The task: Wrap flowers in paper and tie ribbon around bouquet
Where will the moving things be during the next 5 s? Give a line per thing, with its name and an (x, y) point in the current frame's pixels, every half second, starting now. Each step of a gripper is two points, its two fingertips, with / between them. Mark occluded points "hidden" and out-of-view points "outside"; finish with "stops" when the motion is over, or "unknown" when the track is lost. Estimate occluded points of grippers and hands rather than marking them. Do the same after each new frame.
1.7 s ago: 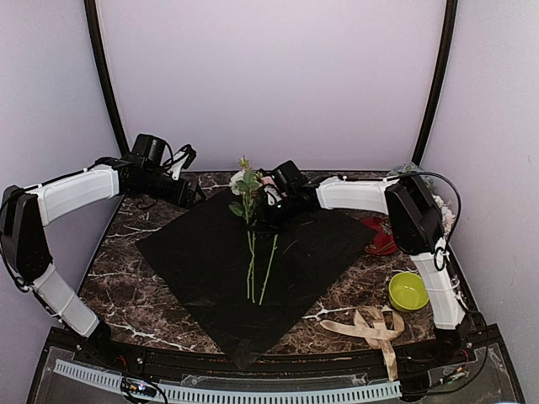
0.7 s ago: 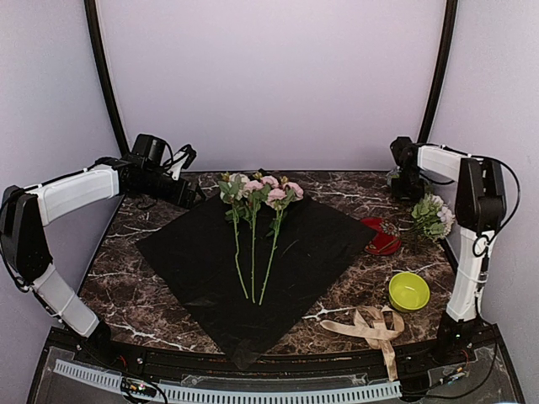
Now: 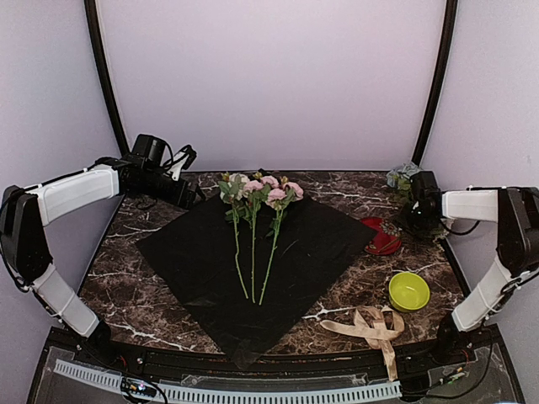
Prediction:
white leafy flower bunch: (431, 219) (420, 212) (379, 205) (316, 198) (253, 191) (240, 197) (243, 207) (244, 213) stops
blue flower bunch: (409, 187) (409, 187) (409, 187) (409, 187) (409, 187) (409, 187) (409, 187) (409, 187) (409, 187) (416, 170) (326, 163)
right gripper: (399, 224)/(412, 236) (400, 224)/(406, 232) (368, 223)/(372, 229) (314, 221)/(317, 227) (261, 219)/(263, 224) (293, 207)/(300, 213) (351, 193)/(364, 200) (392, 198)/(410, 205) (404, 216)/(416, 220) (413, 205)/(419, 208) (326, 208)/(329, 213)

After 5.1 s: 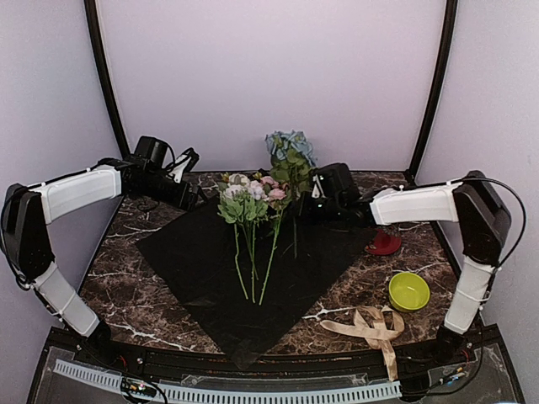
blue flower bunch: (291, 165) (269, 185) (269, 187) (269, 188) (271, 184) stops
black wrapping paper: (251, 263) (251, 263) (251, 263) (251, 263) (254, 257) (256, 253) (256, 253) (256, 253) (256, 253) (257, 249) (257, 245)
left gripper: (207, 200)/(192, 210) (207, 200)/(192, 210) (208, 207)/(194, 215) (208, 227)/(194, 232) (211, 234)/(197, 238) (225, 235)/(207, 244) (240, 287)/(227, 315) (249, 314)/(240, 336) (259, 335)/(253, 345) (260, 317)/(255, 324) (260, 295)/(257, 301)
right gripper: (293, 214)/(295, 220) (265, 227)/(267, 233) (286, 204)/(290, 215) (306, 214)/(310, 227) (321, 220)/(324, 230) (323, 210)/(326, 220) (287, 238)/(305, 250) (279, 265)/(300, 274) (277, 290)/(298, 295) stops

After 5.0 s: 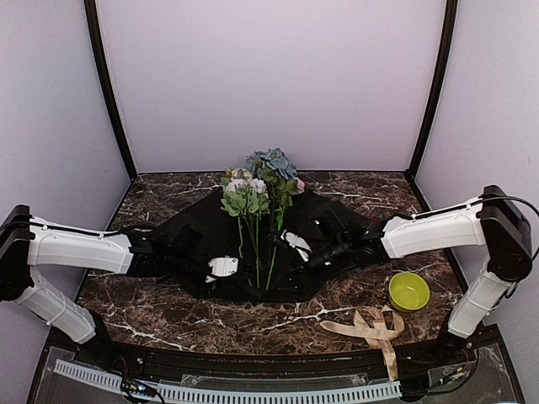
left gripper: (260, 293)/(257, 299) (259, 286)/(256, 293) (254, 264)/(239, 290) (235, 264)/(226, 286) (230, 267)/(219, 284) (215, 266)/(202, 288) (223, 269)/(208, 291) (226, 271)/(212, 294) (223, 273)/(211, 296) (219, 274)/(209, 297) (213, 281)/(204, 301)
right gripper: (274, 288)/(298, 293) (275, 292)/(296, 299) (282, 288)/(308, 295) (278, 280)/(303, 285) (279, 275)/(302, 278) (276, 270)/(298, 274) (278, 270)/(297, 273) (281, 271)/(298, 275) (288, 272)/(301, 283) (294, 270)/(304, 289) (285, 251)/(296, 272)

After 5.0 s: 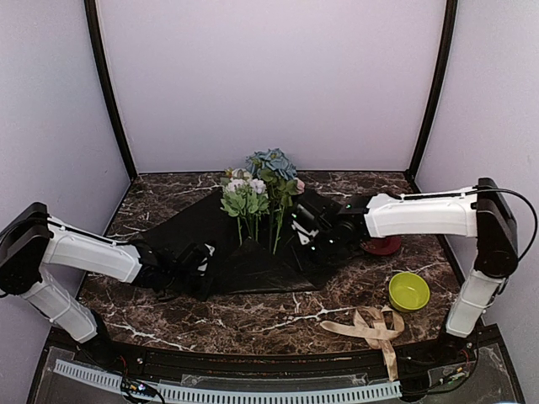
black wrapping paper: (257, 242) (255, 243) (255, 243) (255, 243) (255, 243) (255, 243) (255, 243) (255, 243) (256, 243) (265, 239) (279, 238)
left gripper: (214, 281)/(205, 300) (202, 284)/(195, 304) (197, 279)/(190, 297) (193, 274)/(186, 290) (188, 270)/(181, 284) (183, 268)/(176, 283) (178, 262)/(169, 276) (175, 267)/(168, 278) (181, 263)/(178, 270) (192, 244)/(191, 250) (223, 229)/(223, 235)
right gripper: (289, 251)/(300, 272) (236, 261)/(249, 278) (235, 264)/(247, 281) (234, 268)/(246, 284) (233, 271)/(245, 286) (233, 271)/(245, 286) (234, 271)/(246, 286) (234, 269)/(246, 284) (240, 269)/(250, 279) (240, 269)/(250, 279) (242, 265)/(252, 276)

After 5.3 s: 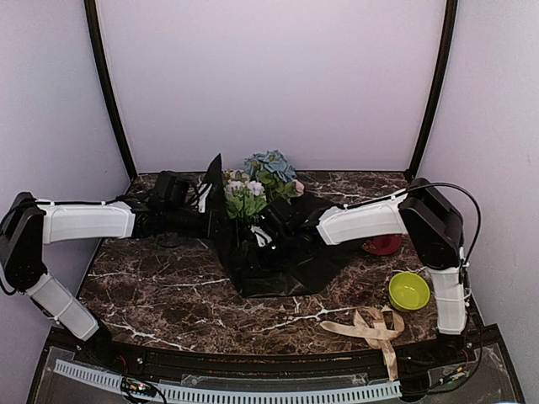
left gripper: (236, 226)/(235, 231) (252, 233)/(250, 239) (262, 239)/(259, 245) (262, 241)/(259, 247) (266, 242)/(261, 250) (291, 237)/(272, 262) (300, 268)/(283, 282) (307, 279)/(293, 290) (290, 270)/(275, 282) (265, 257)/(248, 272) (265, 257)/(247, 274)
right gripper: (247, 257)/(256, 271) (262, 256)/(271, 269) (272, 246)/(278, 259) (271, 222)/(275, 236) (272, 201)/(273, 215) (274, 196)/(276, 206) (276, 198)/(279, 206) (280, 206)/(283, 213) (281, 210)/(285, 216) (281, 212)/(285, 219) (280, 218)/(284, 226)

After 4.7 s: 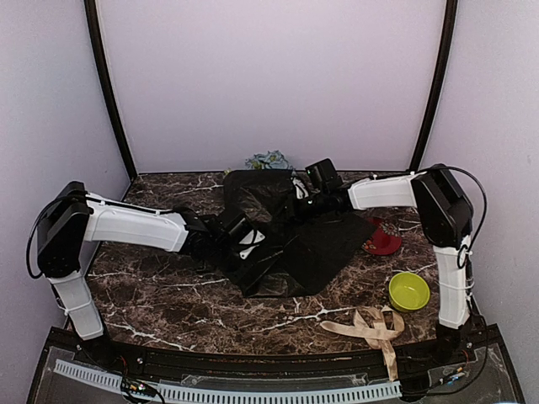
left gripper: (262, 257)/(245, 274) (267, 257)/(249, 274) (271, 257)/(253, 274) (276, 253)/(258, 272) (287, 262)/(271, 281) (284, 266)/(271, 281) (280, 271)/(271, 285) (280, 278)/(270, 294) (282, 282)/(270, 300) (292, 275)/(275, 295) (300, 264)/(281, 283)
right gripper: (281, 212)/(285, 219) (279, 222)/(283, 231) (277, 231)/(282, 243) (280, 235)/(285, 246) (289, 240)/(294, 250) (299, 250)/(303, 260) (303, 255)/(307, 265) (305, 258)/(309, 267) stops

